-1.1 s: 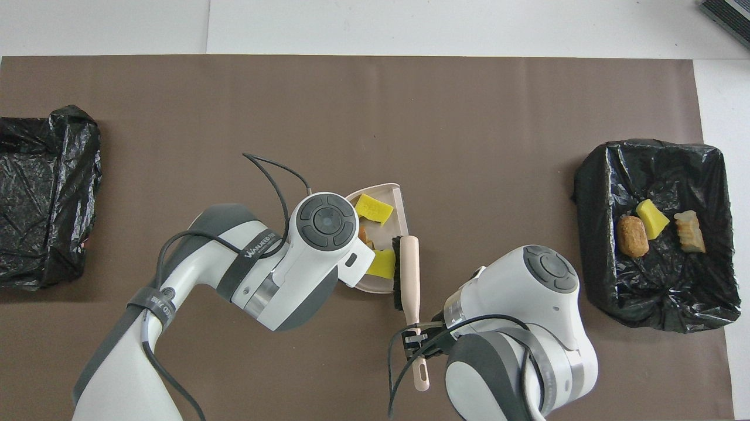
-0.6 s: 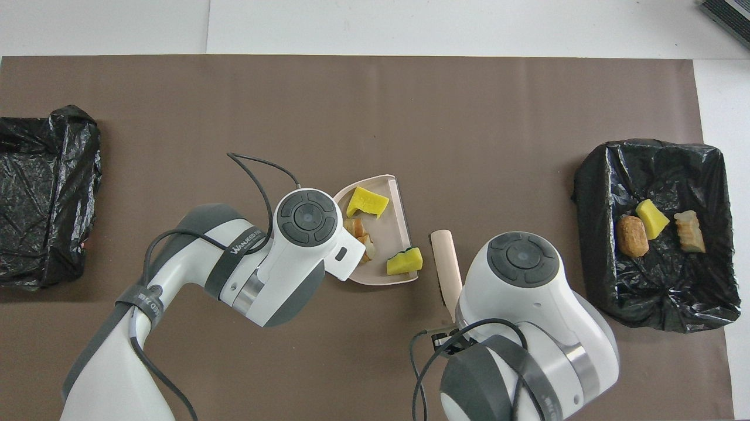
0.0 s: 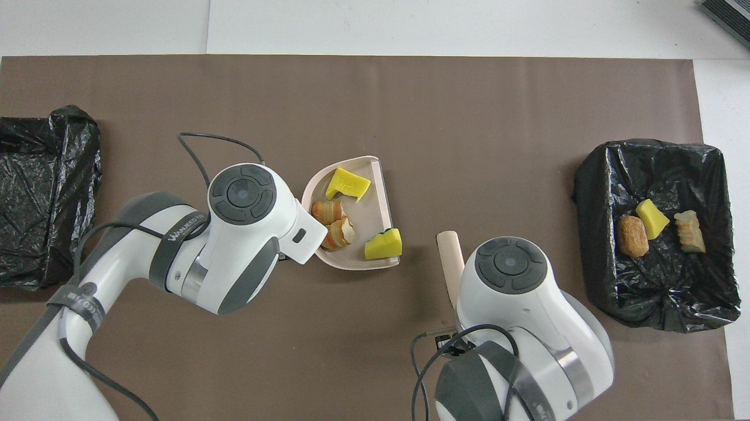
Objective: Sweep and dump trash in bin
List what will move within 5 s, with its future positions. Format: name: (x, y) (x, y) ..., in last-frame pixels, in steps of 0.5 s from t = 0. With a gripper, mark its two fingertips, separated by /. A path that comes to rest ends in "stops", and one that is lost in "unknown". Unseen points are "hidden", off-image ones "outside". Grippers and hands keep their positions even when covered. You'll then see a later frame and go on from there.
pale pink dustpan: (343, 216) (247, 200) (119, 191) (15, 196) hidden hidden hidden hidden (82, 179) (211, 166) (310, 158)
beige hand brush: (458, 303) (431, 332) (411, 348) (398, 352) stops
yellow sponge piece: (348, 184) (255, 165) (129, 156) (8, 169) hidden hidden (2, 187) (2, 187) hidden hidden (2, 187)
yellow sponge piece: (383, 244) (288, 219) (162, 213) (25, 221) hidden (5, 237) stops
bread piece: (328, 212) (234, 196) (112, 189) hidden hidden hidden hidden hidden hidden hidden hidden
bread piece: (337, 234) (241, 219) (115, 215) hidden hidden hidden hidden hidden hidden hidden hidden
robot's left gripper: (284, 233)/(282, 218) (180, 218)/(178, 202) (41, 214)/(39, 196) outside outside outside outside outside outside (155, 193)/(149, 178) (280, 211)/(267, 203)
robot's right gripper: (480, 352)/(466, 355) (440, 388)/(426, 387) (419, 402)/(405, 402) (406, 403)/(393, 403) (404, 404)/(392, 405) (411, 399)/(391, 399) (419, 381)/(372, 381) (475, 357)/(422, 358) (574, 321)/(517, 323) (681, 287)/(622, 291) (711, 245)/(650, 246)

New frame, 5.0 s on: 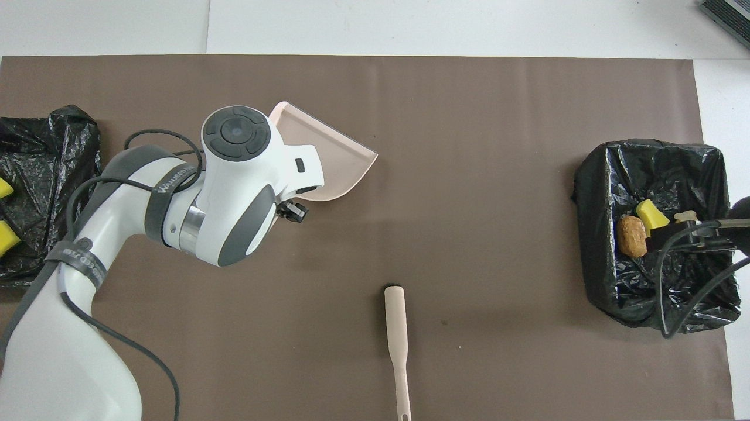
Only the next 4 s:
pale pink dustpan: (314, 158) (360, 165) (376, 164) (388, 163) (392, 168) stops
robot's left gripper: (284, 211)/(271, 203) (359, 214)/(345, 212) (380, 209)/(365, 208) (396, 207)/(381, 208) (415, 204)/(374, 205) (343, 202)/(295, 201) (218, 213)/(164, 209) (125, 221)/(58, 212) (60, 208)/outside
robot's right gripper: (712, 245)/(650, 245) (735, 216)/(669, 217) outside/(685, 216) outside/(684, 222) outside/(699, 225) outside/(694, 225) stops

